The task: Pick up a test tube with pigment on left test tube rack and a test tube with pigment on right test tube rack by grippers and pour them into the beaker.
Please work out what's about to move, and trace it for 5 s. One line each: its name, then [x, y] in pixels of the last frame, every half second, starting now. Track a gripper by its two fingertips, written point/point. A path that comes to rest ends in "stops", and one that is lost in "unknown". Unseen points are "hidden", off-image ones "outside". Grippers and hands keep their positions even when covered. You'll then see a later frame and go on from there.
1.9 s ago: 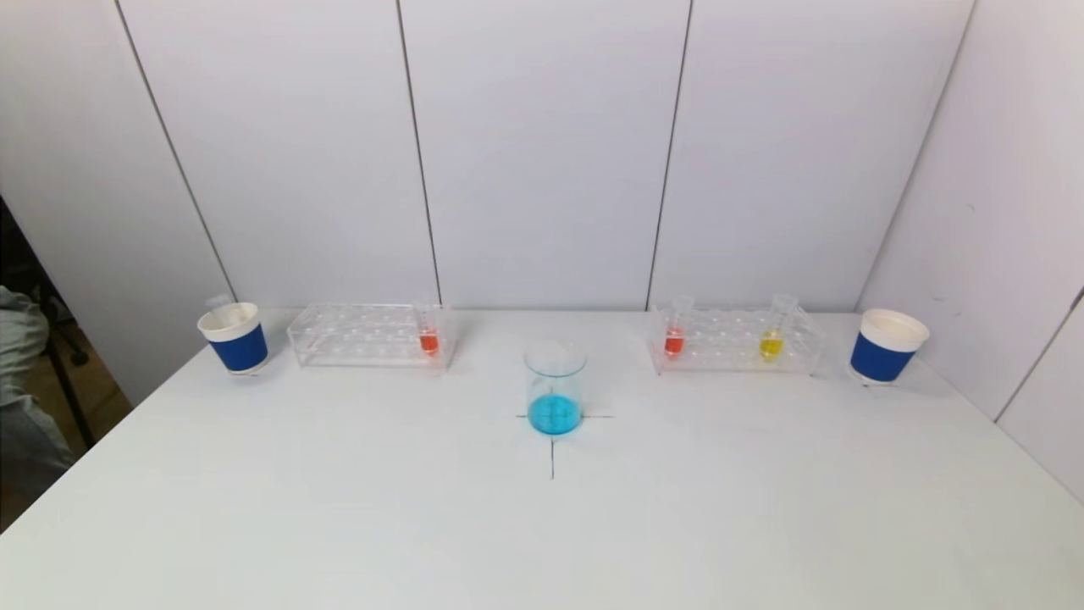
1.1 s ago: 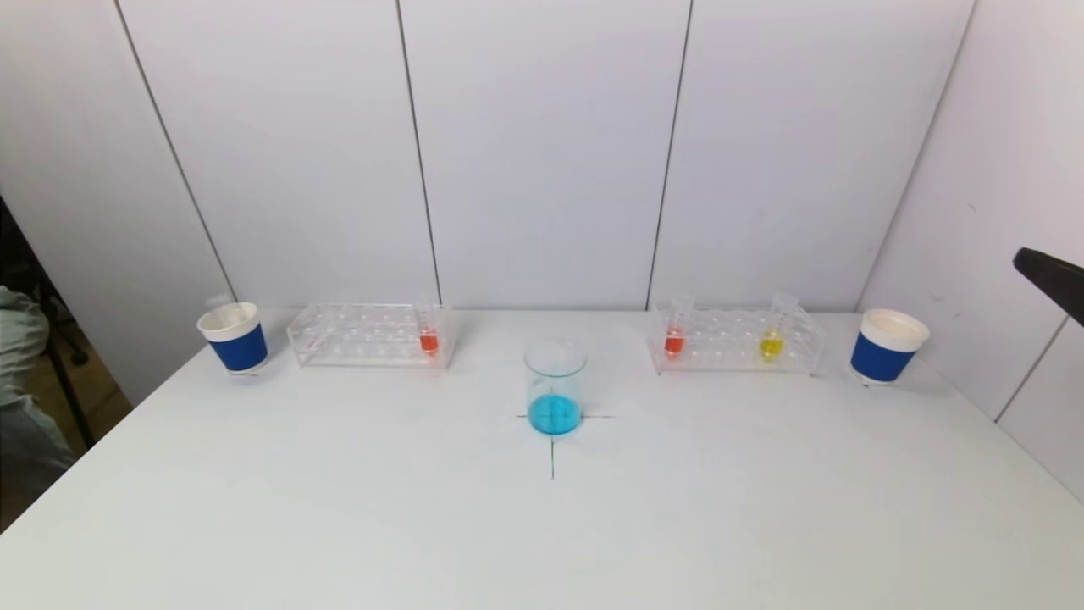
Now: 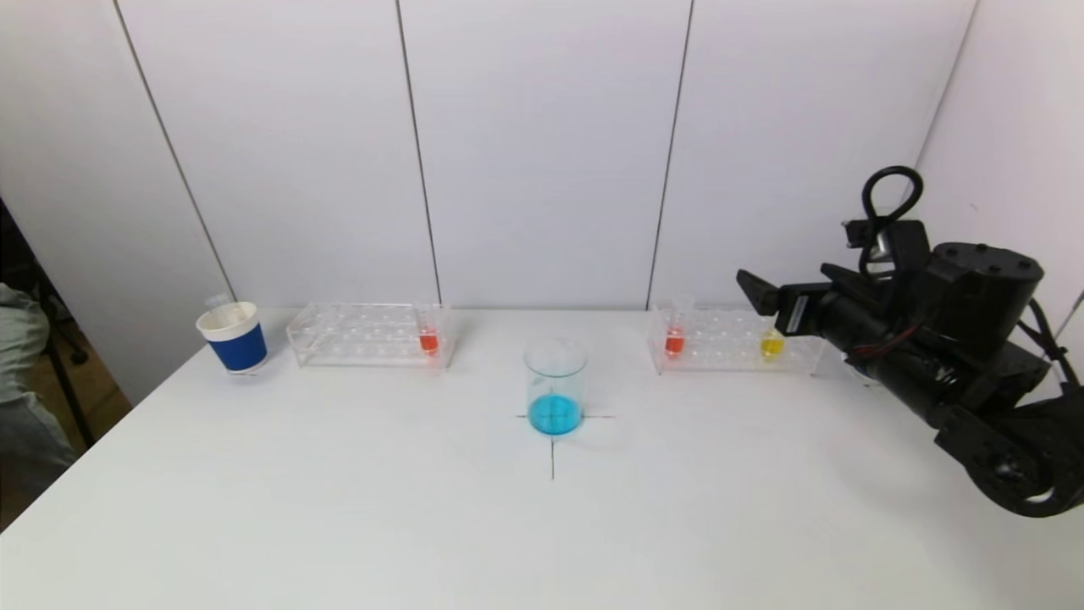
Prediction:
robot's right gripper: [748, 268]/[827, 267] [691, 306]/[765, 306] [670, 320]/[740, 320] [660, 318]/[729, 319] [657, 312]/[725, 313] [656, 297]/[724, 301] [653, 296]/[719, 300] [651, 296]/[716, 300] [651, 297]/[716, 301] [666, 299]/[702, 301] [676, 300]/[692, 301]

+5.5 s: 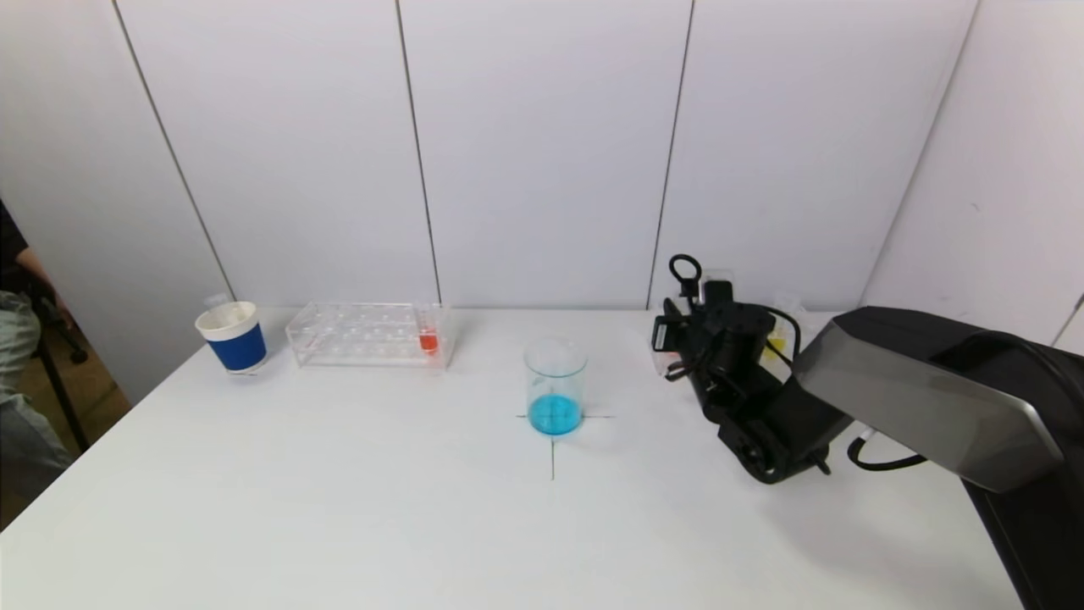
clear test tube with red pigment: [677, 329] [683, 306] [692, 266] [699, 207] [685, 168] [659, 167] [644, 166] [633, 168] [608, 196] [583, 233] [575, 257]
robot's right gripper: [677, 297]/[693, 298] [681, 275]/[698, 275] [689, 234]/[708, 234] [695, 171]/[716, 170] [674, 131]/[696, 126] [640, 133]/[661, 123] [619, 140]/[636, 125] [602, 145]/[616, 128] [580, 175]/[591, 155] [545, 228]/[551, 207] [542, 252]/[547, 232]

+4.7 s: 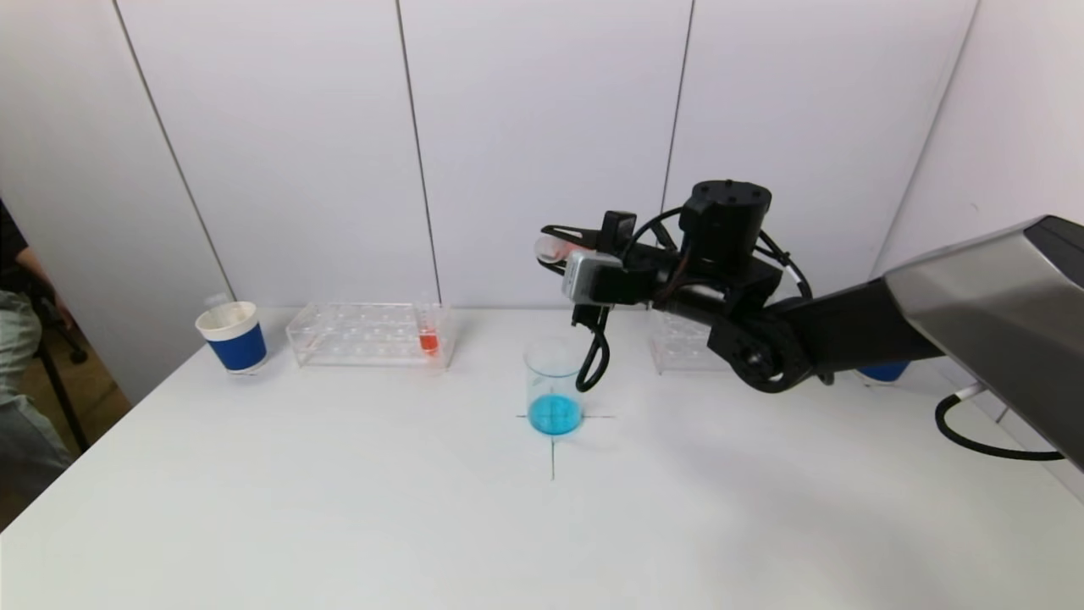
clear test tube with red pigment: [576, 252] [575, 262] [578, 272] [583, 282] [585, 286] [585, 284] [585, 282] [582, 279] [581, 274] [581, 273] [586, 264]
robot's right gripper: [543, 245]/[548, 224] [542, 256]/[547, 236] [558, 274]/[562, 255] [565, 285]/[568, 267] [565, 292]/[568, 275] [572, 288]/[574, 272] [565, 285]/[567, 268] [562, 280]/[564, 263] [562, 275]/[562, 260] [562, 274]/[561, 260] [563, 268]/[564, 251]

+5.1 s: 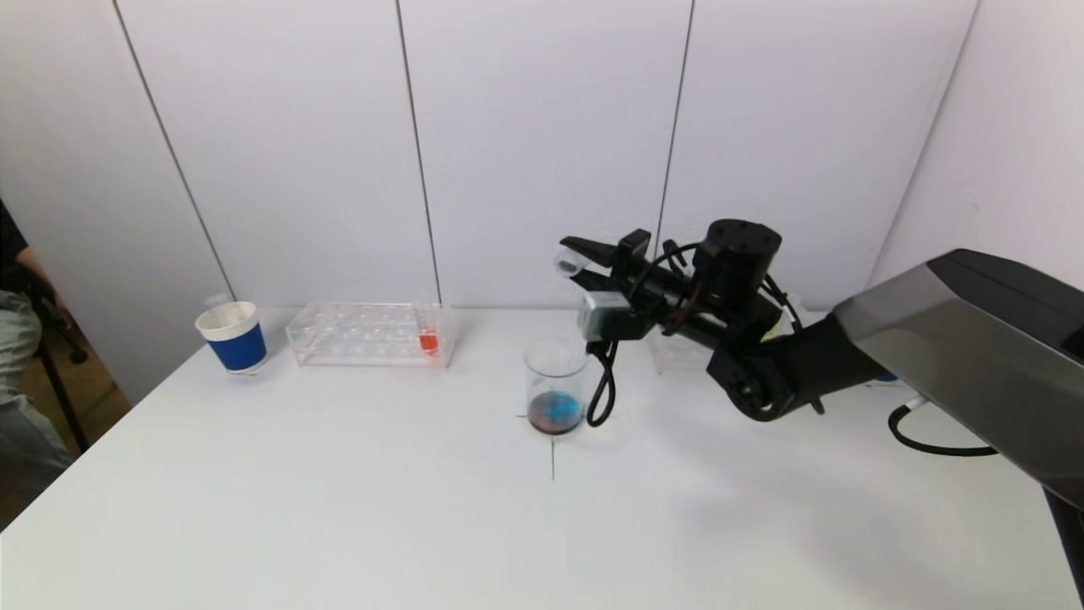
clear test tube with red pigment: [588, 261] [636, 212] [704, 169] [801, 136] [898, 102] [942, 106] [952, 136] [962, 167] [949, 195] [936, 224] [926, 249]
robot's right gripper: [563, 252]/[568, 234] [601, 184]/[616, 169] [677, 109]/[700, 99] [791, 50]/[818, 44] [900, 37]/[930, 35] [966, 56]/[995, 56] [985, 93]/[1013, 94] [965, 129]/[991, 131] [944, 163]/[968, 166] [937, 193]/[960, 197] [925, 219]/[946, 223]

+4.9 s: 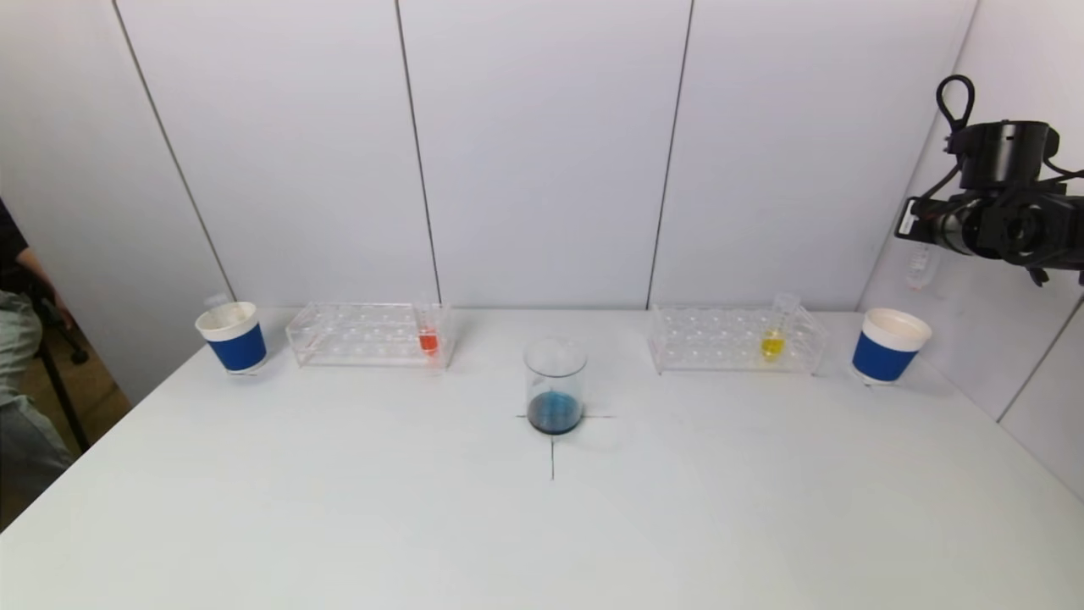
clear test tube with red pigment: [928, 246] [912, 274] [904, 294] [899, 309] [896, 316] [894, 321] [893, 326] [890, 335] stops
robot's right gripper: [927, 216]/[948, 220] [912, 241]/[932, 245] [905, 260]/[925, 264] [901, 277]/[920, 282] [900, 283]/[920, 288] [901, 284]/[921, 288] [888, 278]/[938, 289] [878, 269]/[959, 286] [888, 256]/[975, 274] [906, 236]/[1014, 255] [1037, 276]/outside

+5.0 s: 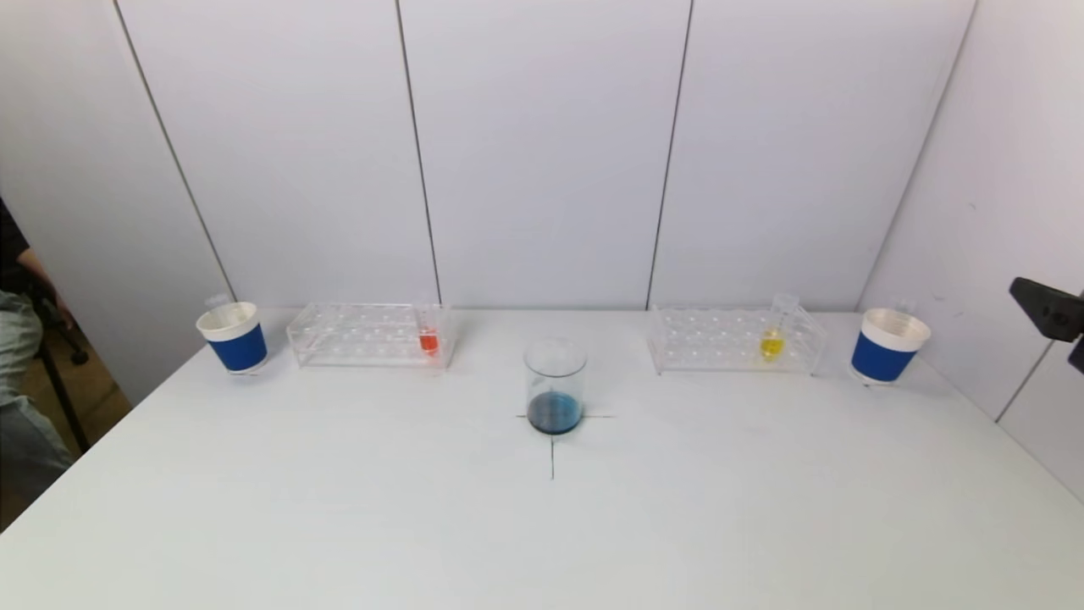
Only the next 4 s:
robot's right gripper: [1037, 276]/outside outside outside outside outside outside outside stops

